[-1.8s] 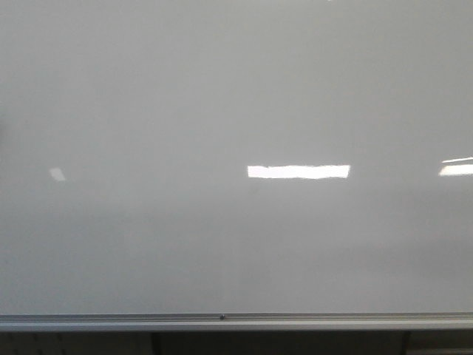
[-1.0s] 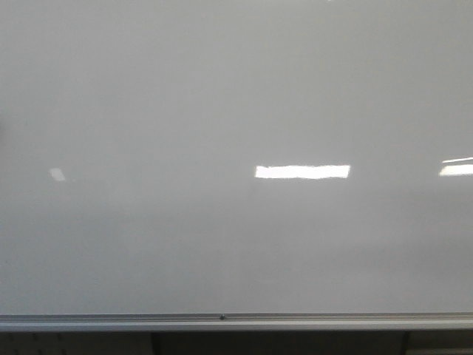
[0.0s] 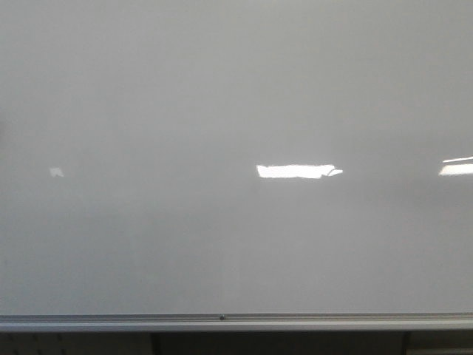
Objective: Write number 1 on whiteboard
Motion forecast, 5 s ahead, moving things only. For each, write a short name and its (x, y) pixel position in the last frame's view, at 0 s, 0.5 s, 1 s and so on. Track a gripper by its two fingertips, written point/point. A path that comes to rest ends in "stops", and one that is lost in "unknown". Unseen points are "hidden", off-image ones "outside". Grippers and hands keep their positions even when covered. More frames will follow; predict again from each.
black whiteboard marker with taped barrel: hidden hidden hidden hidden hidden hidden hidden (24, 145) (122, 124) (172, 104) (202, 93)
left gripper: outside outside outside outside outside outside outside (12, 189)/(18, 175) (96, 184)/(109, 167) (138, 179)/(154, 160) (163, 176)/(181, 155)

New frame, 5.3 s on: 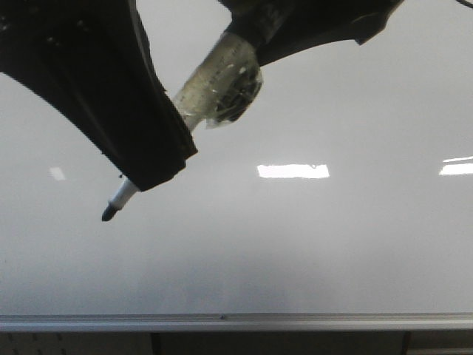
black whiteboard marker with taped barrel: (202, 93) (202, 93) (269, 52) (337, 11) (399, 6) (411, 30) (367, 58) (359, 84) (357, 121) (361, 144) (391, 94)
left gripper: (163, 176)/(182, 155) (163, 176)/(182, 155) (89, 112)/(104, 93) (14, 48)/(26, 30) outside outside outside outside outside outside outside
right gripper: (251, 53)/(236, 9) (248, 46)/(231, 28) outside outside outside (437, 5)/(429, 3) (383, 33)/(374, 23) (369, 63)/(360, 54) (364, 100)/(354, 91) (359, 131)/(349, 121) outside

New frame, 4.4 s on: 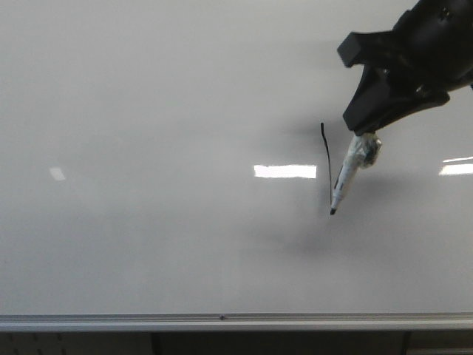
black whiteboard marker with taped barrel: (356, 152) (386, 102) (416, 52) (446, 3) (457, 19) (371, 10) (296, 8) (200, 6) (189, 5) hidden hidden
left gripper: outside outside outside outside outside (119, 59)/(131, 26) (235, 16)/(241, 1) outside outside outside outside

